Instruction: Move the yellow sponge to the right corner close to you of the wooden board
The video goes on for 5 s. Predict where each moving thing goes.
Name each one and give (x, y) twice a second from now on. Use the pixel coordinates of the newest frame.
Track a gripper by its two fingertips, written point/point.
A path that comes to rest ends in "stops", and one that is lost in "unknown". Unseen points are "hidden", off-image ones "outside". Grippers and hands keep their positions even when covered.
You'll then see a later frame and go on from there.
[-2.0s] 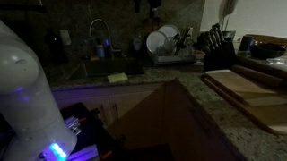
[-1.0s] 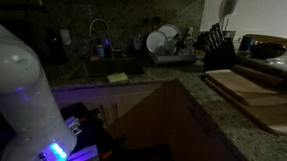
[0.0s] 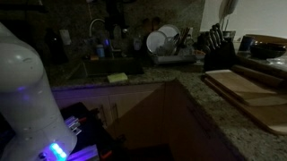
gripper: (125, 38)/(113, 39) (125, 40)/(115, 40) (125, 60)/(120, 58) (123, 61)/(119, 59) (115, 69)/(112, 63) (114, 72)/(110, 67) (115, 75)/(111, 70) (118, 78)/(114, 73) stops

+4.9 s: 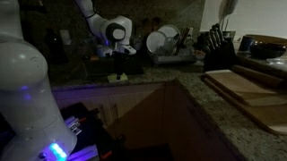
yellow sponge: (117, 78) (117, 78) (118, 78) (119, 78) (128, 75) (141, 64) (149, 56) (178, 64) (204, 72) (230, 97) (251, 119)
gripper: (119, 79)/(116, 73) (118, 82)/(115, 76) (118, 82)/(115, 78) (119, 81)/(118, 79) (128, 78)/(128, 77) (143, 65)/(144, 63) (145, 57)/(147, 55) (186, 54)/(189, 51) (195, 74)/(198, 72) (224, 100)/(228, 98) (239, 119)/(244, 118)

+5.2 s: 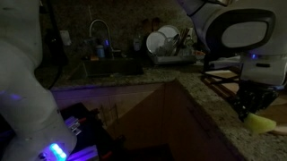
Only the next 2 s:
yellow sponge: (255, 121) (256, 134) (267, 134) (263, 140) (261, 139)
gripper: (244, 120)/(250, 119) (243, 133)/(249, 133) (253, 132)/(263, 131) (244, 132)/(270, 132) (271, 104)/outside

